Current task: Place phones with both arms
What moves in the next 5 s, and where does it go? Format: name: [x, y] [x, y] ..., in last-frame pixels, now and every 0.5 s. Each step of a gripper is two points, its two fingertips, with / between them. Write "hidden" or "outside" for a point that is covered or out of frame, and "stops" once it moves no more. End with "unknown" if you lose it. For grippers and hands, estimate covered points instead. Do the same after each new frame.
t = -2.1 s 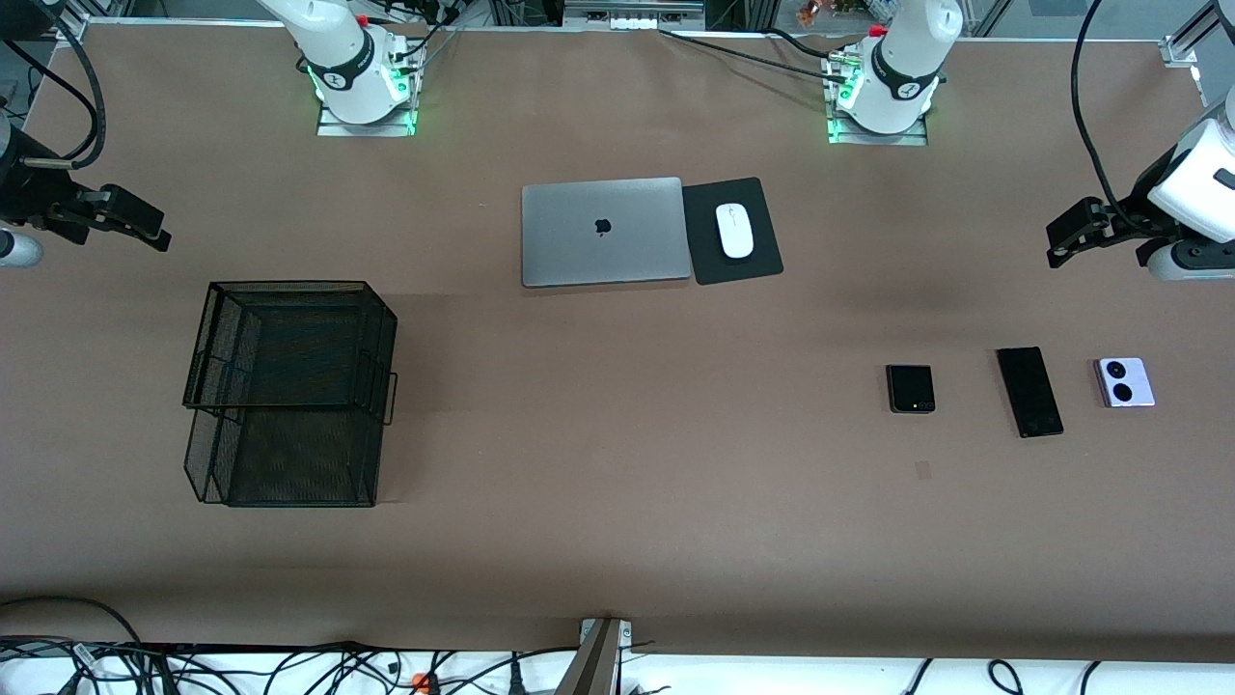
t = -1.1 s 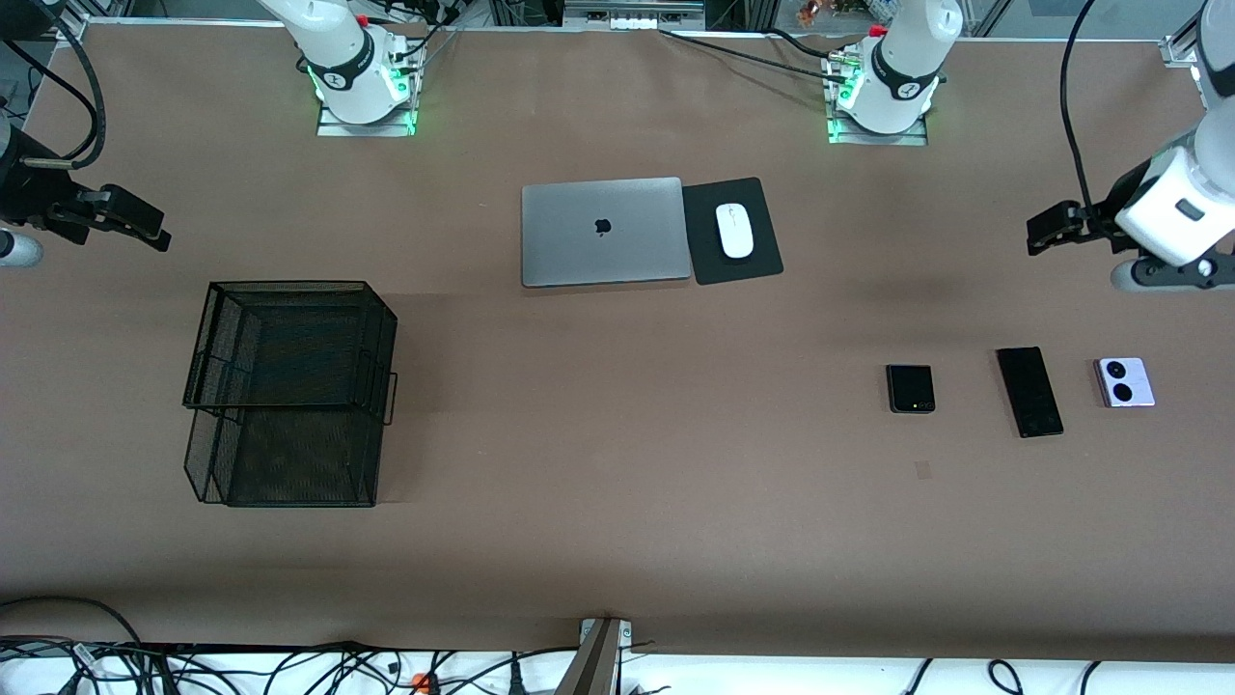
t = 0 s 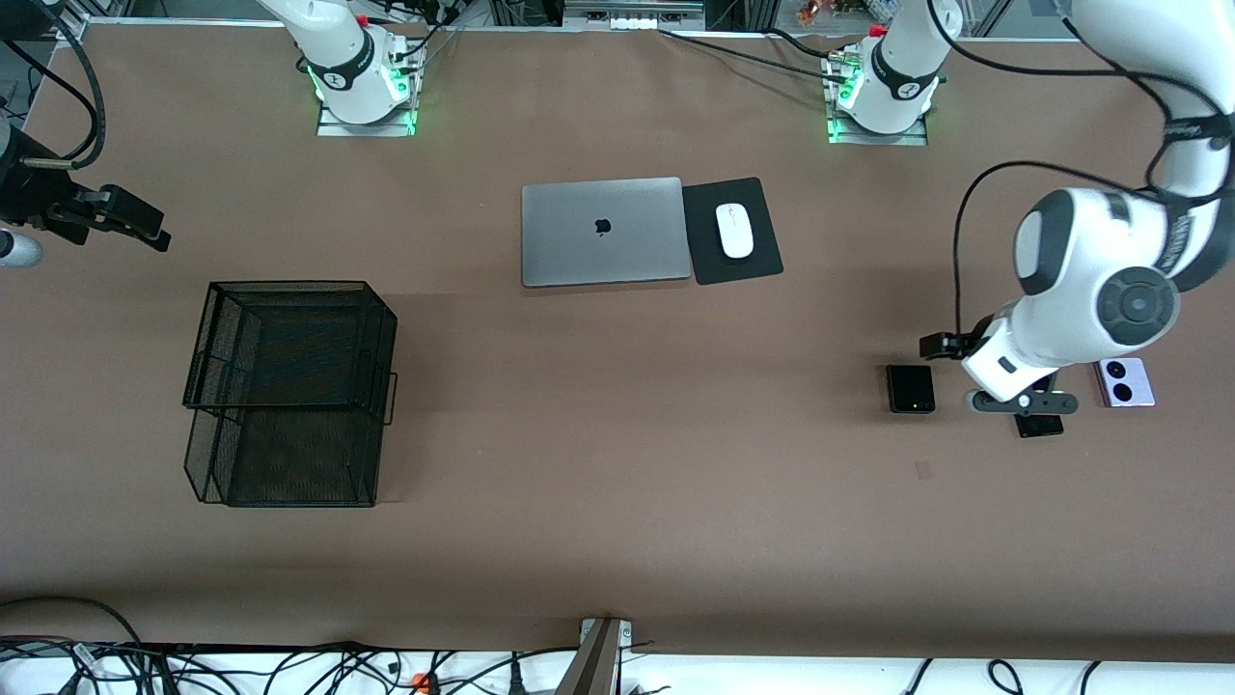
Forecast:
small black folded phone: [911, 388] [911, 388] [911, 388] [911, 388] [910, 389] [922, 393] [938, 387] hidden hidden hidden hidden
robot's left gripper: [929, 352]/[988, 354] [898, 368]/[951, 370] [884, 381]/[934, 383] [881, 381]/[931, 383] [885, 383]/[926, 385] [897, 386]/[940, 388] [928, 373]/[978, 376] [821, 359]/[870, 370] [649, 354]/[695, 361] [606, 353]/[648, 359] [596, 357]/[636, 361]

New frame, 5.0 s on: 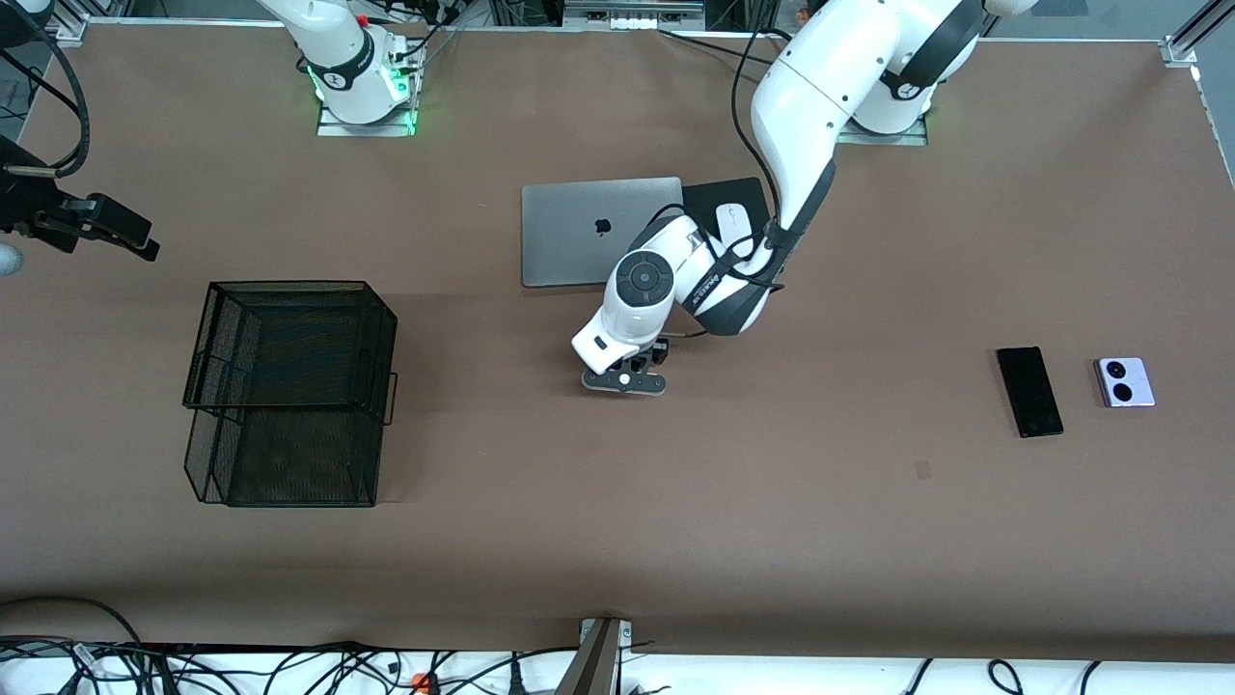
robot's left gripper: [596, 356]/[636, 361] [593, 357]/[642, 363] [597, 357]/[649, 362] [707, 347]/[771, 343] [877, 359]/[946, 356] [983, 379]/[1049, 376] [1013, 398]/[1073, 396] [1004, 395]/[1058, 394] [1002, 391]/[1053, 391] stops
robot's right gripper: [76, 246]/[151, 254] [84, 249]/[158, 257] [149, 288]/[221, 290] [243, 327]/[311, 329] [444, 348]/[505, 353] [580, 328]/[637, 335] [598, 339]/[650, 347] [594, 362]/[644, 369] stops

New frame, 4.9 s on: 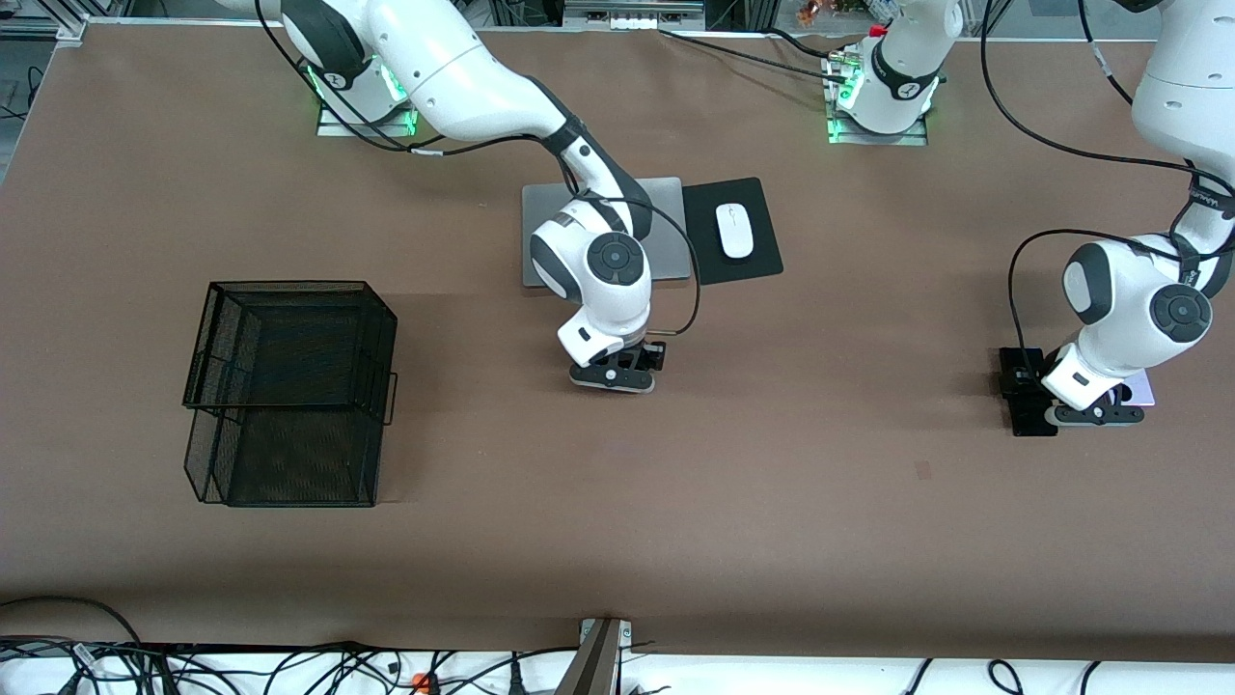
long black smartphone: [1029, 392] [1029, 392] [1045, 389] [1029, 382] [943, 376] [811, 367] [679, 358] [647, 360] [631, 363] stops
robot's left gripper: [1006, 394]/[1047, 394] [1007, 395]/[1048, 395] [1020, 394]/[1064, 395] [1022, 377]/[1072, 384] [919, 369]/[968, 386] [730, 358]/[778, 371] [639, 354]/[684, 363] [611, 356]/[652, 364] [608, 361]/[648, 366] [605, 362]/[654, 368] [617, 369]/[669, 372]
robot's right gripper: [599, 368]/[640, 373] [569, 338]/[617, 347] [430, 329]/[484, 335] [256, 318]/[312, 319] [216, 334]/[265, 331] [218, 344]/[265, 342] [218, 349]/[274, 347] [204, 359]/[263, 355] [170, 334]/[231, 329] [150, 306]/[218, 306] [158, 307]/[226, 307]

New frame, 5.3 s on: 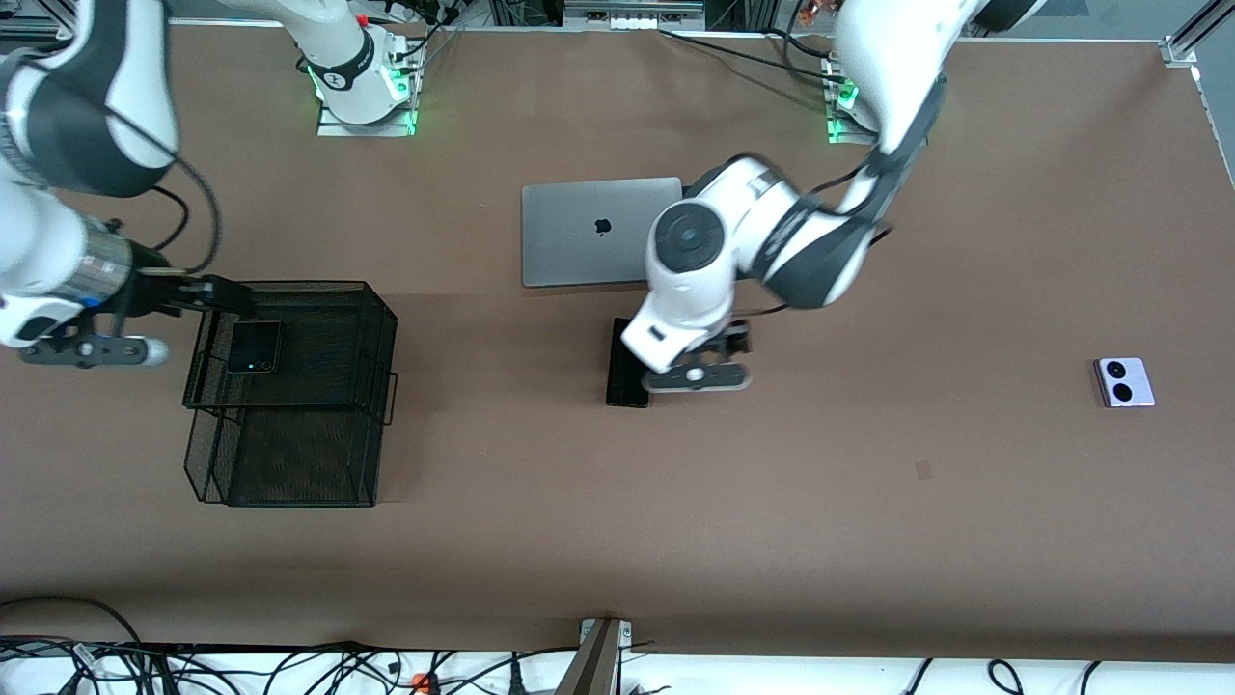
long black smartphone: [629, 363] [629, 363] [629, 363] [629, 363] [629, 363] [629, 363] [629, 363] [631, 364] [631, 366] [603, 360] [558, 349]
robot's left gripper: [663, 357]/[721, 355] [810, 361]/[876, 346] [959, 371]/[1029, 368] [1077, 395]/[1146, 398] [1123, 401]/[1185, 405] [1109, 387]/[1164, 390] [1100, 383]/[1152, 386] [1097, 382]/[1144, 385] [1098, 383]/[1142, 386] [1098, 384]/[1142, 386] [1109, 393]/[1155, 395]
robot's right gripper: [180, 309]/[247, 310] [335, 315]/[401, 325] [522, 315]/[581, 331] [612, 309]/[668, 322] [607, 334]/[657, 351] [605, 348]/[652, 365] [604, 350]/[650, 366] [609, 347]/[654, 361] [613, 350]/[653, 361] [607, 352]/[648, 364] [599, 340]/[643, 353]

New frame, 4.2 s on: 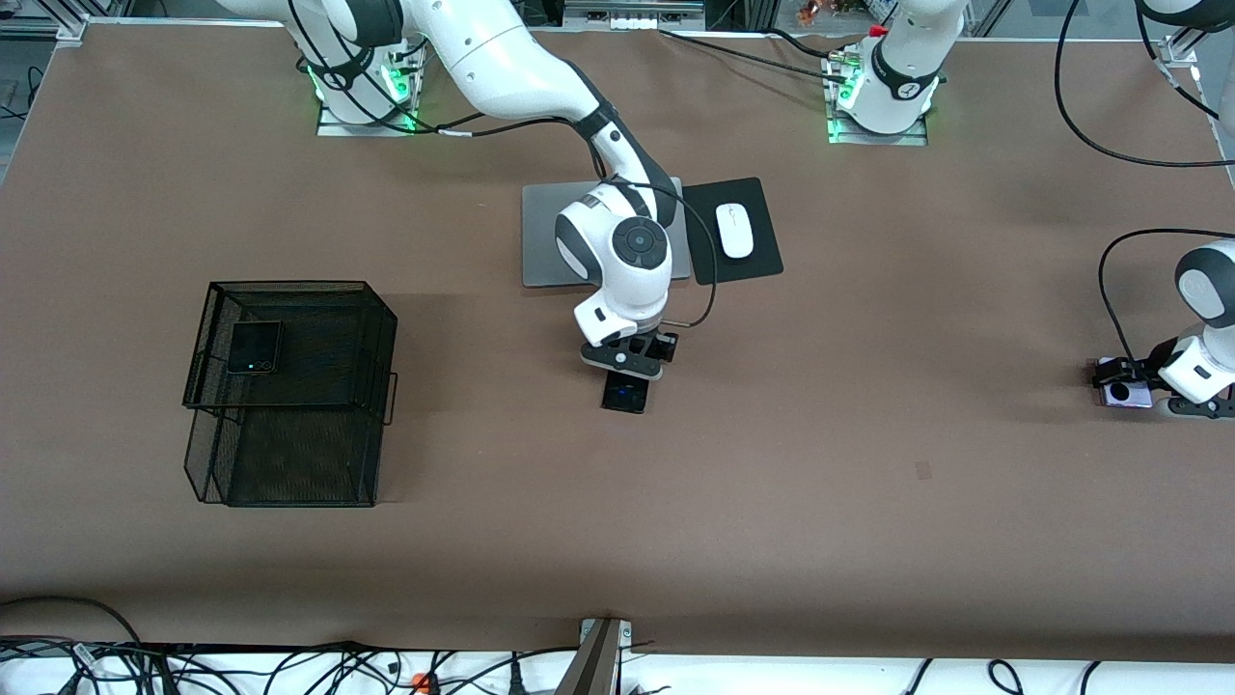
long black smartphone: [629, 367] [584, 356] [539, 344] [490, 336] [426, 338] [363, 340] [311, 342] stops
lavender folded phone: [1125, 382] [1138, 377] [1152, 372] [1162, 369] hidden hidden hidden hidden hidden hidden hidden
robot's left gripper: [1098, 383]/[1142, 386] [1098, 386]/[1141, 388] [1120, 390]/[1168, 394] [1123, 352]/[1178, 363] [1068, 331]/[1125, 344] [920, 329]/[977, 344] [753, 341]/[806, 351] [649, 348]/[696, 355] [618, 358]/[660, 366] [606, 355]/[651, 365] [626, 351]/[679, 360]
robot's right gripper: [610, 352]/[650, 363] [605, 348]/[648, 360] [577, 324]/[626, 336] [419, 317]/[475, 325] [294, 318]/[346, 319] [292, 322]/[339, 322] [283, 325]/[330, 326] [278, 328]/[334, 331] [273, 328]/[332, 328] [224, 310]/[290, 309] [208, 308]/[275, 312]

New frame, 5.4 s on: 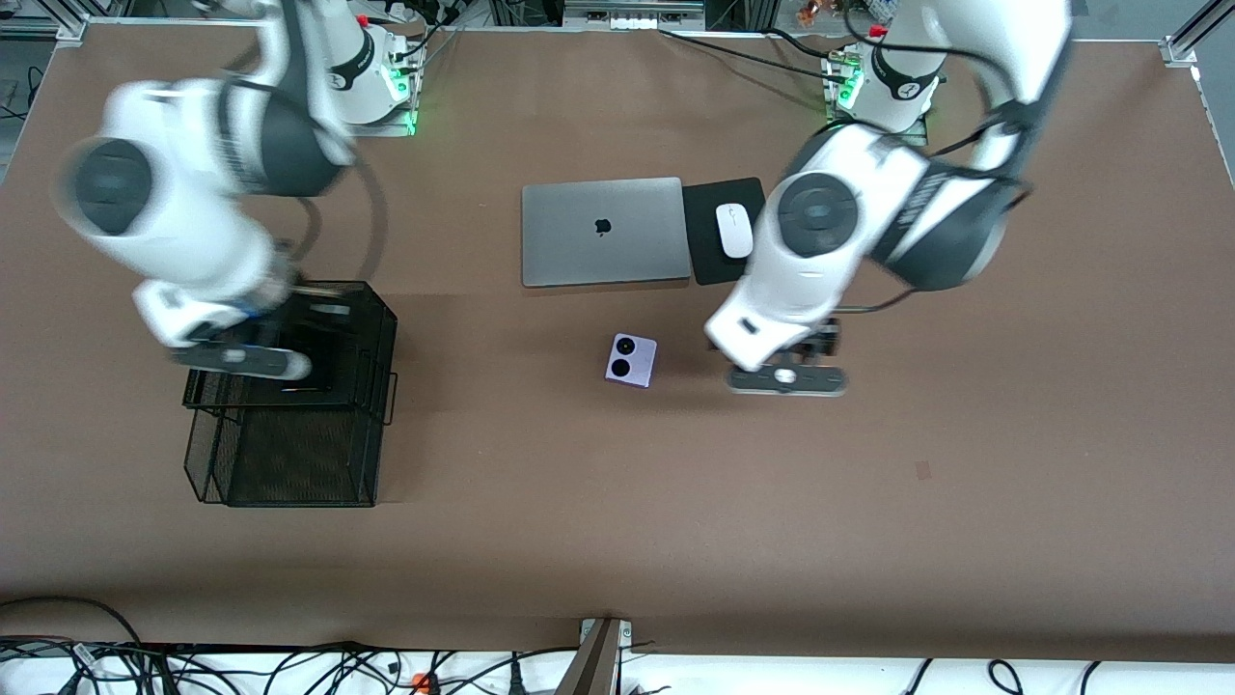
lavender folded phone: [631, 359] [631, 359] [631, 359] [631, 359] [631, 359] [631, 359] [616, 344] [598, 326] [552, 319] [388, 361] [253, 410]
robot's left gripper: [728, 353]/[794, 355] [896, 348]/[969, 342] [1025, 301]/[1103, 300] [1036, 251]/[1117, 249] [1039, 249]/[1120, 250] [1030, 250]/[1114, 256] stops
robot's right gripper: [283, 326]/[349, 335] [475, 336]/[531, 352] [582, 339]/[632, 360] [613, 330]/[660, 349] [609, 343]/[656, 359] [607, 349]/[653, 363] [612, 351]/[652, 363] [608, 326]/[653, 341] [539, 293]/[592, 309] [370, 335]/[429, 343] [222, 393]/[281, 388]

